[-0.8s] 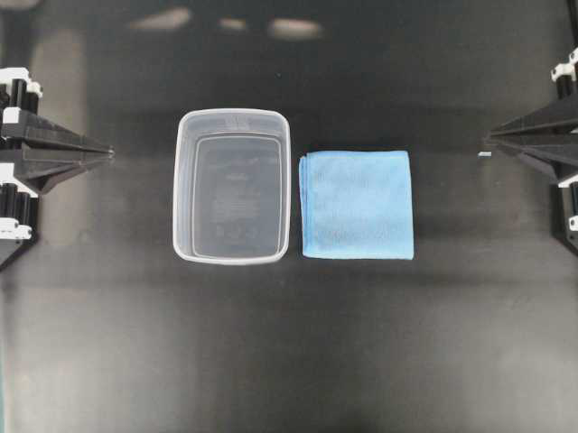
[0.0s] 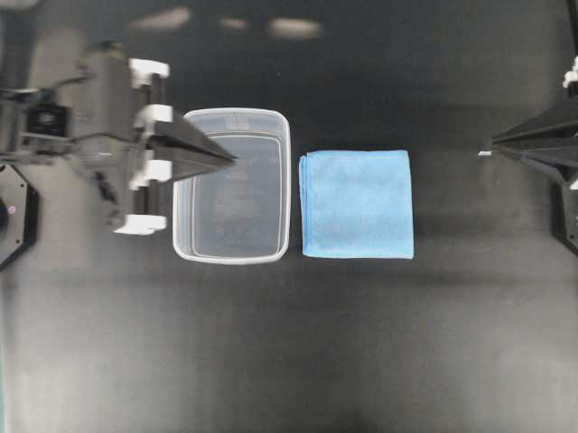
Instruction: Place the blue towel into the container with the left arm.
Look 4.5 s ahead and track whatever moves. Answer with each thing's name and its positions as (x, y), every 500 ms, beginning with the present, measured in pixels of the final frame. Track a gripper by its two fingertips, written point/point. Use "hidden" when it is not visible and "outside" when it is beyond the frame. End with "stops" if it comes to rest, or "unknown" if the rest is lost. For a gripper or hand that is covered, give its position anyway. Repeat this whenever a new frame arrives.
blue folded towel: (357, 205) (357, 205) (357, 205) (359, 202) (363, 197) (368, 191) (311, 181) (246, 175) (235, 179) (239, 183)
left gripper: (237, 158)/(235, 162) (280, 155)/(277, 176) (323, 153)/(320, 190) (350, 154)/(347, 195) (355, 159)/(352, 186) (359, 164)/(357, 177) (299, 157)/(298, 164) (232, 149)/(232, 156) (230, 137)/(226, 166) (247, 111)/(238, 184)
right gripper: (492, 139)/(492, 145) (502, 125)/(503, 150) (512, 112)/(515, 156) (519, 103)/(522, 159) stops

